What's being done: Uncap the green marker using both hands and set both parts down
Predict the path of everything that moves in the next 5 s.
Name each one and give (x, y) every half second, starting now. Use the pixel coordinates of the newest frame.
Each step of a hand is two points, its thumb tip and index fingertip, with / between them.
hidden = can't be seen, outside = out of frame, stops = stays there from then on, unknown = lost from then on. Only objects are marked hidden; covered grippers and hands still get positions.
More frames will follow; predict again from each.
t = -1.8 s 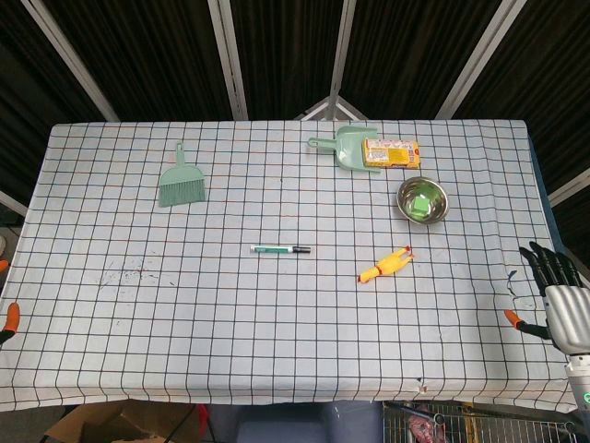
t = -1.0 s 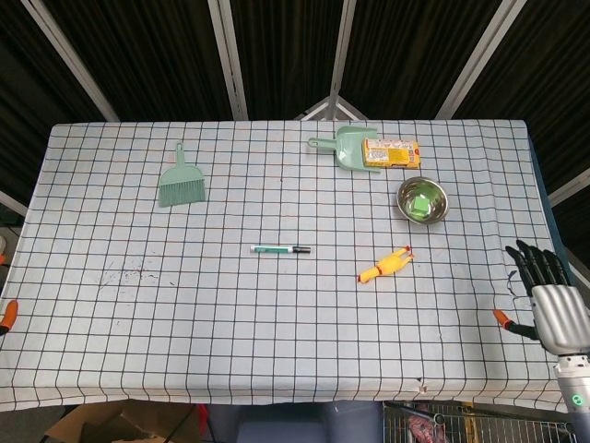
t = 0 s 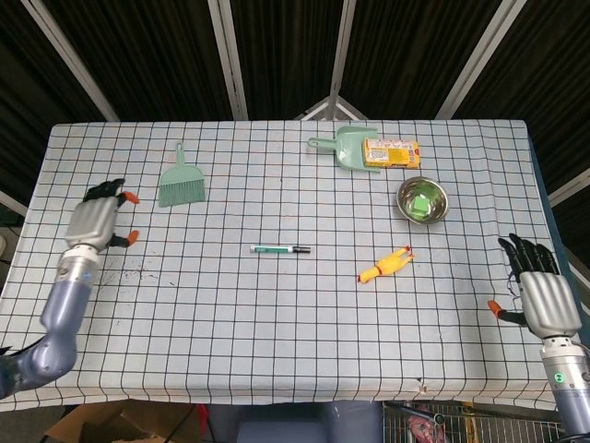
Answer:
green and white marker: (275, 249) (275, 249) (275, 249) (275, 249) (275, 249) (275, 250) (275, 250) (277, 246) (283, 243) (286, 241) (288, 239)
black marker cap: (301, 249) (301, 249) (301, 249) (301, 249) (301, 249) (301, 250) (302, 250) (305, 247) (312, 243) (317, 241) (320, 238)
left robot hand: (136, 233)/(137, 201) (209, 242)/(212, 216) (248, 252)/(251, 230) (259, 258)/(261, 238) (265, 257)/(267, 242) (270, 256)/(272, 244) (271, 255)/(273, 245) (274, 251)/(276, 241) (280, 248)/(282, 238) (283, 247)/(284, 236) (285, 245)/(287, 234)
right robot hand: (490, 303)/(500, 240) (494, 301)/(506, 239) (498, 301)/(509, 241) (503, 304)/(516, 244) (507, 307)/(521, 247) (508, 308)/(522, 248) (508, 308)/(522, 249) (504, 306)/(517, 246) (471, 294)/(479, 236) (401, 279)/(403, 226) (336, 267)/(334, 226)

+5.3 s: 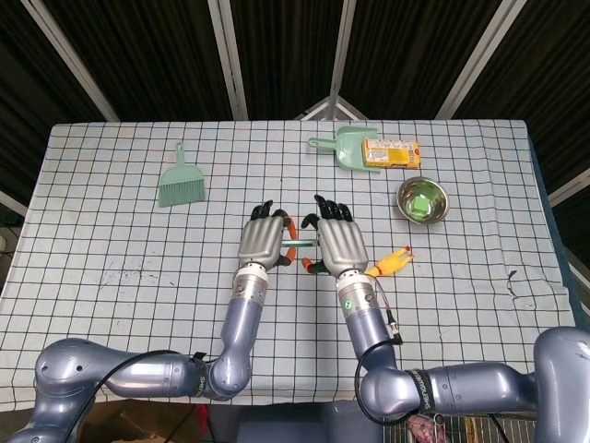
green and white marker: (296, 243) (301, 246) (299, 246) (300, 247) (300, 247) (299, 248) (297, 249) (285, 250) (274, 255) stops
black marker cap: (328, 243) (333, 245) (331, 245) (332, 246) (332, 248) (330, 249) (334, 251) (339, 255) (335, 259) stops
left robot hand: (293, 248)/(295, 238) (298, 251)/(300, 241) (296, 251)/(298, 241) (296, 252)/(298, 242) (296, 253)/(298, 243) (296, 253)/(298, 243) (293, 254)/(295, 244) (280, 255)/(282, 245) (265, 256)/(268, 235) (218, 259)/(219, 222) (146, 264)/(142, 213)
right robot hand: (304, 259)/(302, 227) (313, 255)/(314, 236) (325, 255)/(325, 239) (333, 254)/(333, 241) (333, 255)/(334, 243) (332, 255)/(334, 245) (336, 257)/(339, 246) (341, 260)/(343, 251) (344, 271)/(348, 234) (375, 271)/(379, 212) (423, 262)/(428, 196)

